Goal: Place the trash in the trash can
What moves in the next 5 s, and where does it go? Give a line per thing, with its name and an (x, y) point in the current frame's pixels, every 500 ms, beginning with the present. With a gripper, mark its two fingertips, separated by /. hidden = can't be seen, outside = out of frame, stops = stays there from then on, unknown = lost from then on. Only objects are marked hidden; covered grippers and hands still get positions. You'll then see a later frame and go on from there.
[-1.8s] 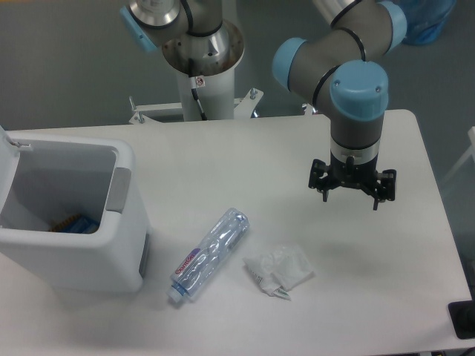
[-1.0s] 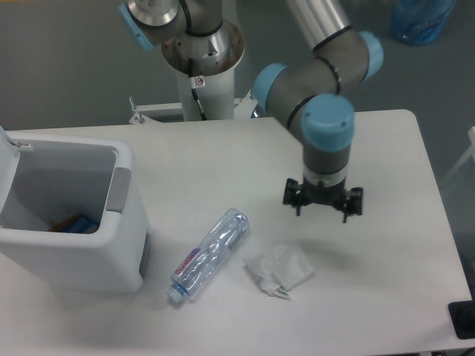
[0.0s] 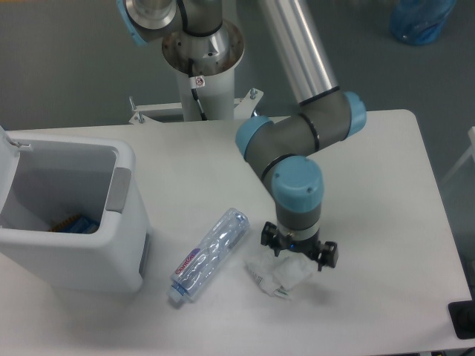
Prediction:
crumpled white wrapper: (280, 271) (276, 272) (271, 272) (255, 268) (198, 243) (127, 217) (70, 201) (67, 209) (73, 215) stops
gripper: (321, 265)/(281, 252) (274, 275)/(273, 275) (273, 275)/(273, 275) (269, 272)/(269, 272) (222, 248)/(222, 248) (127, 220)/(127, 220) (49, 188)/(49, 188) (72, 191)/(23, 164) (236, 240)/(179, 228) (267, 274)/(220, 264) (238, 284)/(198, 267)

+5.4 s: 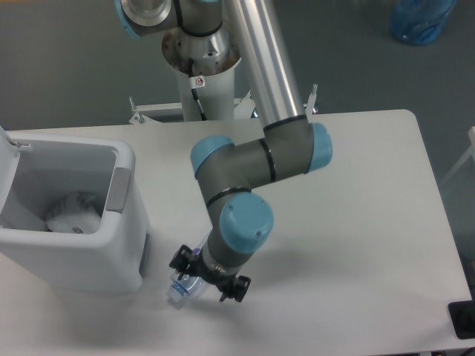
clear plastic bottle: (209, 254) (209, 254) (208, 254) (208, 253) (224, 248) (238, 242) (229, 223) (177, 206) (85, 196) (74, 200) (64, 205)
gripper: (222, 296)/(184, 277) (199, 303)/(164, 281) (187, 302)/(160, 284) (178, 296)/(169, 290) (204, 291)/(201, 289) (226, 287)/(222, 285) (210, 264)/(205, 262) (158, 251)/(152, 247) (21, 198)/(15, 192) outside outside

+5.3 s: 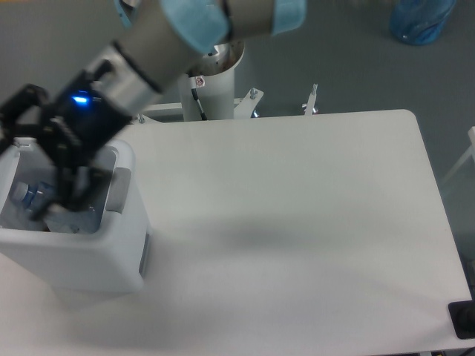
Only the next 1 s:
gripper: (19, 214)/outside (251, 247)/(196, 215) (365, 244)/(314, 231)

